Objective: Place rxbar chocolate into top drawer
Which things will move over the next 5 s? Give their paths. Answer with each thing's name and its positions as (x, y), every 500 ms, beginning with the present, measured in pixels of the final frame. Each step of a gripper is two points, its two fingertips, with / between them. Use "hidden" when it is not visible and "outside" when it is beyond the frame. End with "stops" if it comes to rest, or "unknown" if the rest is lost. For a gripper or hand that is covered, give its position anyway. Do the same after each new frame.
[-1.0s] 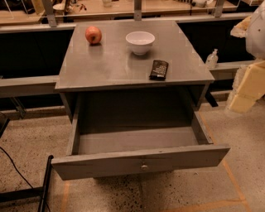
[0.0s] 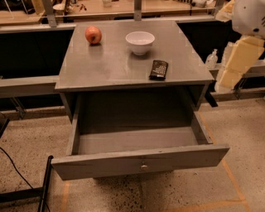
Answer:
robot gripper: (222, 91)/(220, 76) (202, 73)/(200, 60) (185, 71)/(183, 59) (172, 78)/(172, 65) (163, 83)/(162, 69) (161, 82)/(161, 69) (160, 81)/(160, 68) (158, 81)/(158, 68) (157, 81)/(156, 71) (157, 81)/(155, 74) (157, 80)/(155, 74)

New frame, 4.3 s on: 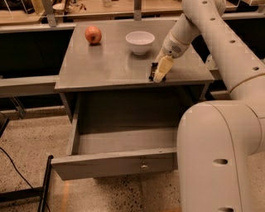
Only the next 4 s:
black rxbar chocolate bar: (159, 72) (159, 72) (159, 73) (161, 74) (167, 81) (171, 98) (166, 112) (156, 125) (147, 138)
robot gripper: (157, 81)/(155, 74) (157, 80)/(155, 74) (158, 80)/(155, 74) (160, 81)/(158, 75) (166, 89)/(163, 82) (170, 108)/(167, 99) (169, 117)/(166, 107) (164, 121)/(163, 110) (160, 125)/(159, 112)

